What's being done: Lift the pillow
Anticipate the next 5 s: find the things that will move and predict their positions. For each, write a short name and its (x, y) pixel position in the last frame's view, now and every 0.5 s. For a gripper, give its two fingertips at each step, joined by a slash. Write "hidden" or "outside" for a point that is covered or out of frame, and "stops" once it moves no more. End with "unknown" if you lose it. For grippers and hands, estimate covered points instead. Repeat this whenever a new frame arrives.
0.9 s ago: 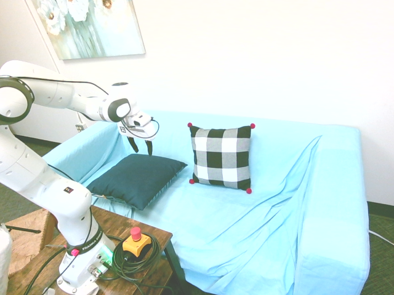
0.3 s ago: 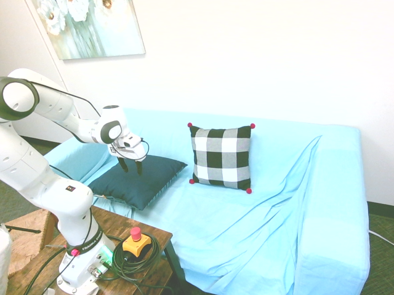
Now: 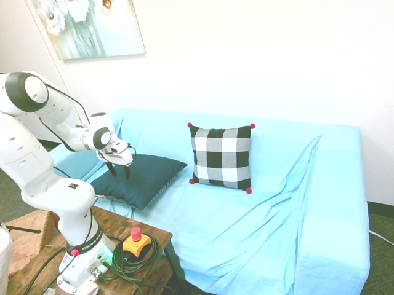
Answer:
teal striped pillow: (138, 179) (138, 179) (138, 179) (139, 178) (141, 172) (145, 158) (153, 146) (158, 140) stops
gripper: (128, 178)/(117, 175) (110, 196)/(99, 193) (115, 207)/(105, 203) (121, 208)/(111, 204) (130, 190)/(120, 187) (137, 162)/(127, 160) (148, 134)/(138, 133) (155, 125)/(145, 125) (159, 118)/(150, 117) (163, 117)/(153, 117) (156, 110)/(146, 109)

